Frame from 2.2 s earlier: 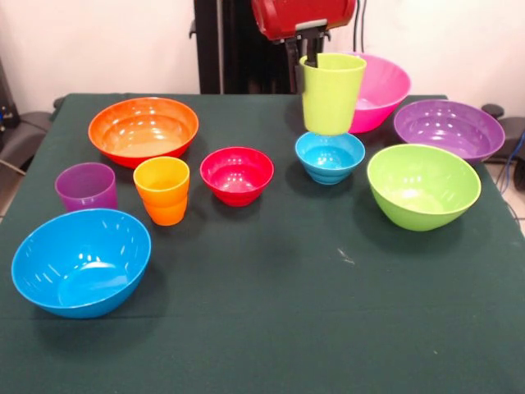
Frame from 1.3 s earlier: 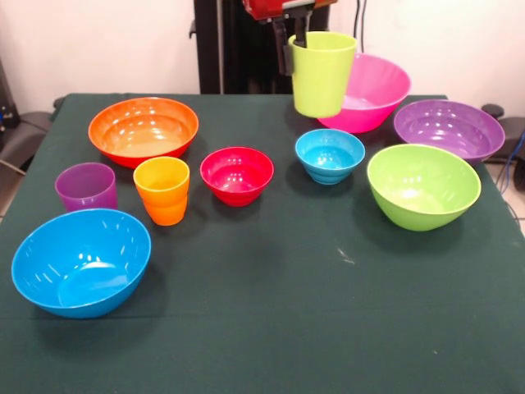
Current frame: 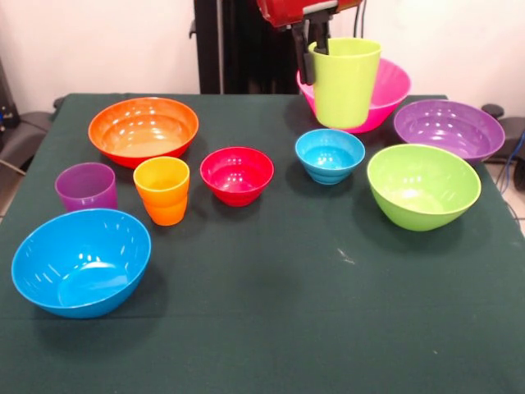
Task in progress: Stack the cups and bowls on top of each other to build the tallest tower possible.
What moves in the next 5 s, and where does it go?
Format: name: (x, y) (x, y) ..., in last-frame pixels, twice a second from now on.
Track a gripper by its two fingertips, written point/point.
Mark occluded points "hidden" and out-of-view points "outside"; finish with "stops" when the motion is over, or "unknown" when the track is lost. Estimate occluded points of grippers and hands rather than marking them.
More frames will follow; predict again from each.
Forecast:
light green cup: (345, 82) (322, 135) (267, 268) (188, 337) (173, 334) (167, 329) stops
gripper: (320, 80)/(320, 80) (321, 77)/(317, 78) (332, 72)/(296, 81) (327, 72)/(291, 81) (325, 72)/(289, 81) (318, 67)/(281, 76) (309, 60)/(273, 68) (300, 53)/(265, 60) (267, 34)/(233, 39) (255, 29)/(224, 33) (262, 32)/(231, 36)

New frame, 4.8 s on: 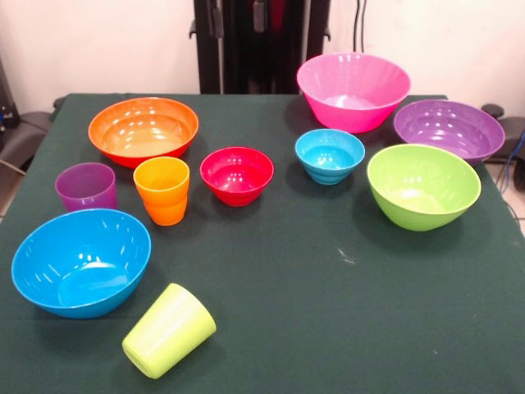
gripper: (259, 30)/(228, 35) (258, 28)/(227, 32) (260, 28)/(229, 29) (273, 32)/(244, 31) (271, 25)/(243, 23) (269, 11)/(242, 9) (268, 3)/(241, 1) (279, 11)/(254, 10) (294, 29)/(269, 30) (298, 38)/(274, 40) (297, 41)/(274, 42)

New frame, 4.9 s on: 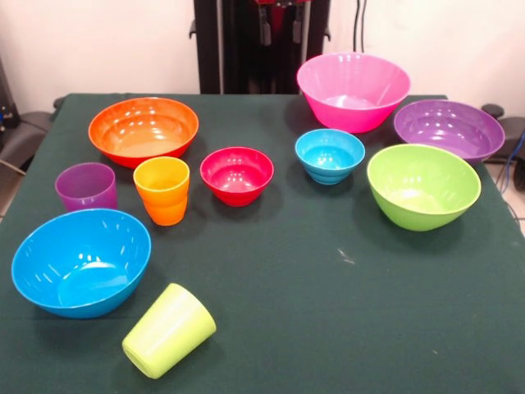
gripper: (298, 41)/(274, 43) (293, 42)/(270, 42) (286, 42)/(263, 39) (290, 34)/(269, 29) (295, 31)/(275, 25) (297, 32)/(277, 26) (304, 30)/(283, 26) (319, 29)/(297, 26) (330, 28)/(308, 26) (330, 41)/(307, 38) (330, 56)/(308, 55)

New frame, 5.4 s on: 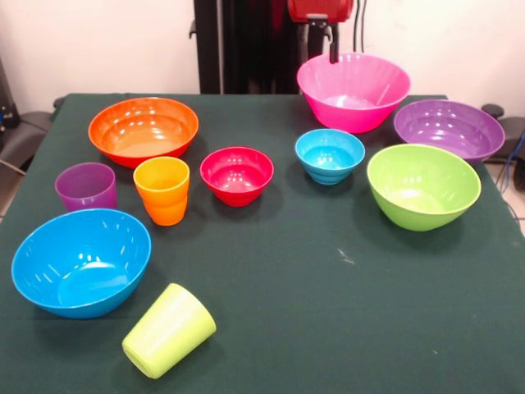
gripper: (332, 62)/(310, 61) (337, 67)/(314, 67) (338, 69)/(316, 68) (332, 67)/(310, 67) (326, 64)/(303, 64) (327, 65)/(304, 65) (328, 77)/(305, 78) (322, 79)/(299, 82) (320, 81)/(296, 85) (325, 81)/(301, 85) (334, 77)/(310, 83)

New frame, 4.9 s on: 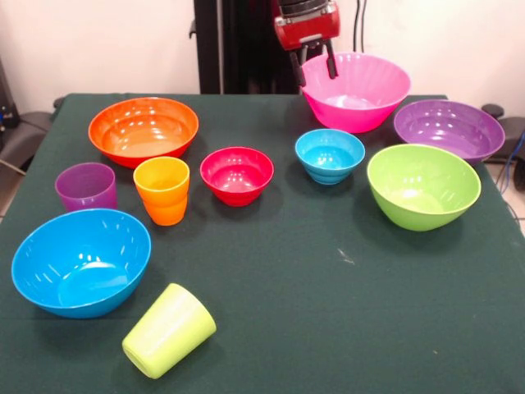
gripper: (332, 78)/(309, 83) (333, 77)/(310, 84) (326, 78)/(302, 85) (326, 79)/(302, 86) (330, 85)/(306, 93) (330, 95)/(307, 103) (327, 101)/(304, 109) (309, 109)/(309, 109) (316, 111)/(316, 111) stops

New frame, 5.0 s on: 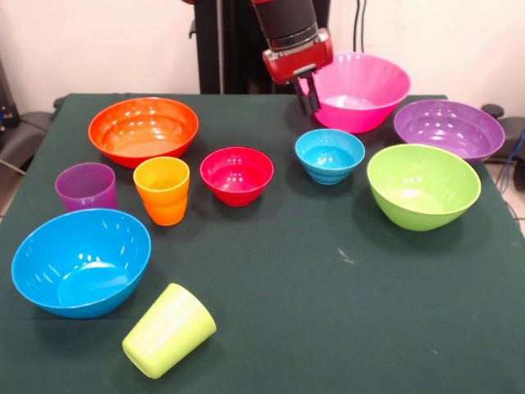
large pink bowl: (354, 92) (354, 92) (354, 92) (354, 92) (354, 92) (354, 92) (356, 91) (363, 88) (375, 83) (373, 82) (367, 82)
gripper: (315, 111)/(315, 111) (319, 111)/(319, 111) (332, 105)/(308, 114) (327, 99)/(303, 108) (324, 94)/(300, 103) (327, 94)/(305, 104) (333, 88)/(312, 98) (335, 84)/(325, 89) (331, 81)/(331, 81) (329, 77)/(329, 77) (323, 71)/(323, 71)

